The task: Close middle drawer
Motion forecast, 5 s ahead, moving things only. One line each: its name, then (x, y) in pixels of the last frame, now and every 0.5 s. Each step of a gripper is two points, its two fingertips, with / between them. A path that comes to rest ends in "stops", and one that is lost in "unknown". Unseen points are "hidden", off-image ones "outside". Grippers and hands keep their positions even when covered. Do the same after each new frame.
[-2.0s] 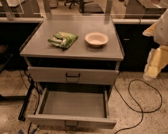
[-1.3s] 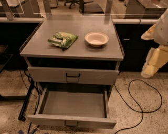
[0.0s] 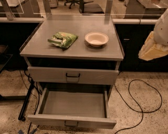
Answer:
robot gripper with yellow fingers: (140, 54)/(142, 58) (138, 60)/(141, 64) (135, 70)/(137, 73) (131, 80)/(133, 83) (126, 91)/(128, 93) (122, 100)/(124, 103) (113, 111)/(115, 114) (112, 115)/(114, 117) (109, 123)/(111, 126) (108, 127)/(110, 129) (107, 130)/(109, 132)

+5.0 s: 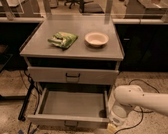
gray drawer with black handle: (73, 107) (73, 107) (73, 107) (73, 107) (73, 107) (73, 107) (73, 106) (73, 105) (73, 104) (73, 102) (73, 102)
robot gripper with yellow fingers: (107, 130)/(109, 132) (107, 132)/(109, 133) (106, 133)/(108, 133) (104, 133)/(106, 133) (102, 133)/(104, 133) (103, 131)/(104, 133) (102, 127)/(104, 129) (102, 125)/(104, 127) (102, 122)/(103, 124) (101, 117)/(102, 120) (101, 116)/(102, 118)

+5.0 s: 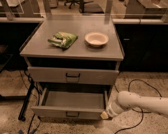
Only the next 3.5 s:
gray drawer with black handle: (73, 102) (74, 100) (74, 96) (74, 94) (75, 93) (75, 92) stops
robot gripper with yellow fingers: (101, 116)/(102, 118) (100, 112)/(102, 114) (100, 105)/(101, 107) (100, 102)/(102, 104) (101, 100)/(102, 102) (102, 97)/(103, 100) (103, 95)/(104, 97) (108, 96)/(110, 98)

